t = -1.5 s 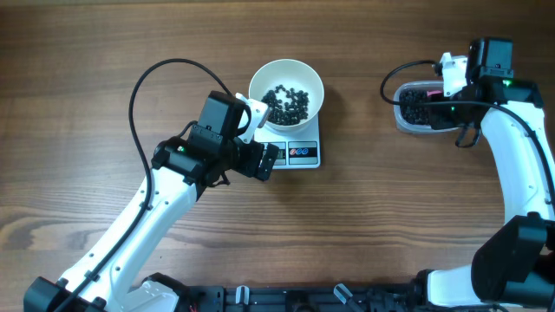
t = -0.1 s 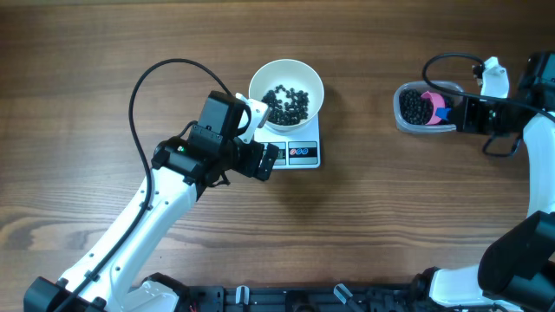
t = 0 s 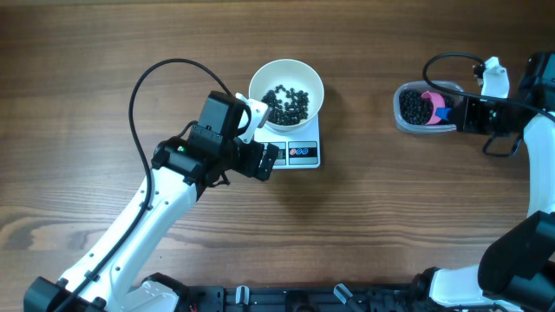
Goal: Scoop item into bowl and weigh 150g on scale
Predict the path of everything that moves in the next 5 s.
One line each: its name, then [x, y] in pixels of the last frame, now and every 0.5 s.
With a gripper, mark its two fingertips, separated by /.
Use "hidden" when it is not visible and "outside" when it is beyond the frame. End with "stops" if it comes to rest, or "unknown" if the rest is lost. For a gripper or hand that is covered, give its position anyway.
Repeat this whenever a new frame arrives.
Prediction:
pink scoop with blue handle: [436, 109] [434, 110] [431, 110] [430, 109] [429, 107] [430, 105] [432, 104] [436, 101] [446, 91] [430, 79] [365, 73]
robot's right gripper: [450, 115]/[452, 115] [447, 116]/[449, 116] [444, 117]/[446, 118] [443, 115]/[445, 115] [443, 114]/[445, 115] [443, 111]/[445, 112] [444, 110]/[446, 110] [458, 110]/[459, 111] [476, 106]/[477, 108] [468, 95]/[468, 96] [395, 85]/[395, 86]

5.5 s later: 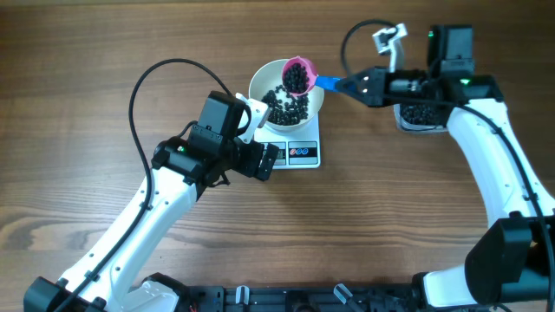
pink scoop with blue handle: [307, 78] [304, 65] [308, 59] [310, 57] [308, 55] [306, 50] [307, 33] [379, 11] [407, 42] [435, 74] [455, 101]
robot's right gripper: [338, 86]/[339, 86] [330, 78]/[332, 77] [334, 74]/[336, 72] [335, 73]/[336, 71] [328, 77]/[329, 75] [327, 67]/[329, 66] [320, 56]/[322, 55] [430, 16]/[433, 17] [537, 15]/[540, 16] [468, 95]/[470, 95] [469, 111]/[471, 112]

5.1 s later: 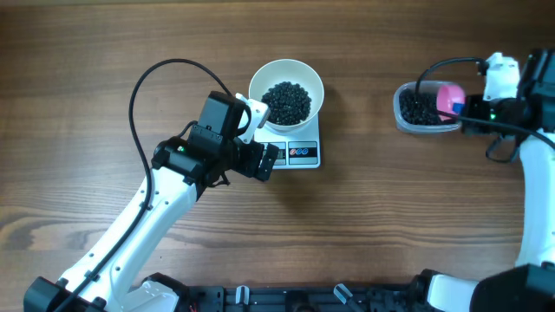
pink scoop with blue handle: [453, 103] [449, 108] [441, 108] [433, 108] [428, 109] [427, 110] [427, 111] [427, 111] [425, 109] [428, 107] [437, 104]
robot's right gripper: [465, 111]/[467, 111] [461, 113]/[463, 113] [449, 113]/[451, 113] [438, 114]/[440, 114] [433, 116]/[435, 116] [435, 119]/[437, 119] [435, 119]/[437, 119] [435, 118]/[437, 118] [434, 115]/[436, 116] [442, 111]/[444, 112] [457, 111]/[458, 113]

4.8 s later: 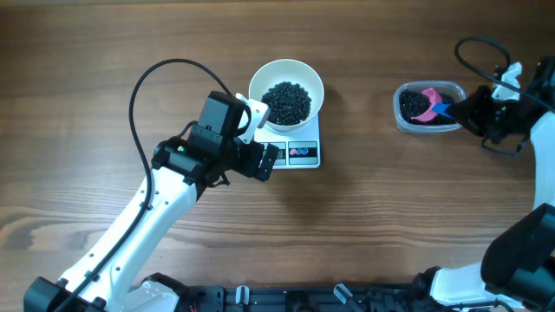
pink scoop with blue handle: [432, 106] [446, 102] [454, 98] [417, 79] [324, 66] [286, 75] [292, 70] [300, 66] [307, 53] [306, 59] [307, 58]
robot's right gripper: [450, 111]/[451, 112] [471, 111]/[471, 113] [481, 110]/[481, 111] [443, 93]/[443, 95] [358, 77]/[359, 77] [315, 83]/[316, 83] [319, 80]/[321, 79] [325, 78]/[326, 76] [333, 69]/[335, 68] [332, 73]/[334, 72] [329, 76]/[331, 74]

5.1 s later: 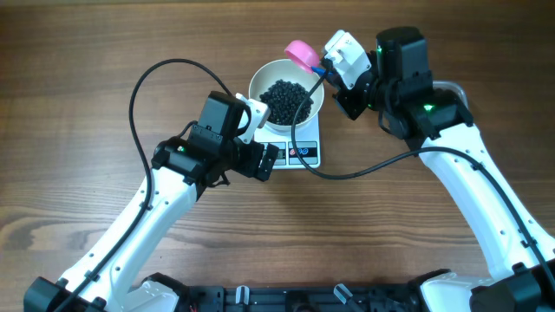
pink scoop with blue handle: [307, 58] [308, 51] [422, 68] [465, 85] [459, 90] [449, 87] [442, 85] [439, 92] [447, 102] [447, 105] [438, 107]
robot's right gripper: [329, 76]/[331, 74] [330, 68]/[332, 67] [454, 63]/[457, 63] [476, 102]/[479, 102] [464, 103]/[466, 103] [456, 99]/[458, 99] [453, 97]/[456, 97] [452, 104]/[455, 103] [457, 114]/[460, 113] [452, 114]/[455, 113] [436, 120]/[438, 120]

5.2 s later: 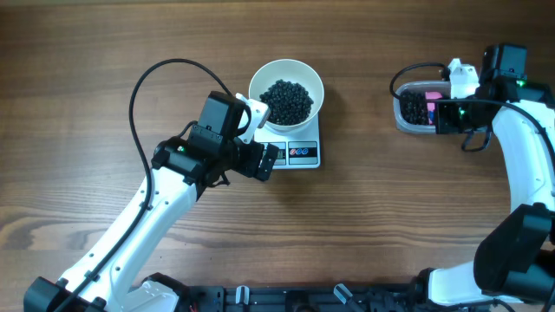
pink scoop with blue handle: [434, 108] [420, 108] [420, 111] [423, 112] [426, 112] [430, 111] [439, 108] [445, 101] [419, 80] [357, 75] [306, 86]
robot's right gripper: [435, 121]/[438, 120] [424, 118]/[426, 118] [431, 120]/[433, 120] [430, 121]/[432, 121] [436, 121]/[438, 121] [445, 121]/[446, 121] [454, 120]/[455, 121] [471, 116]/[473, 117] [455, 98]/[456, 99] [381, 81]/[382, 81] [327, 99]/[328, 98]

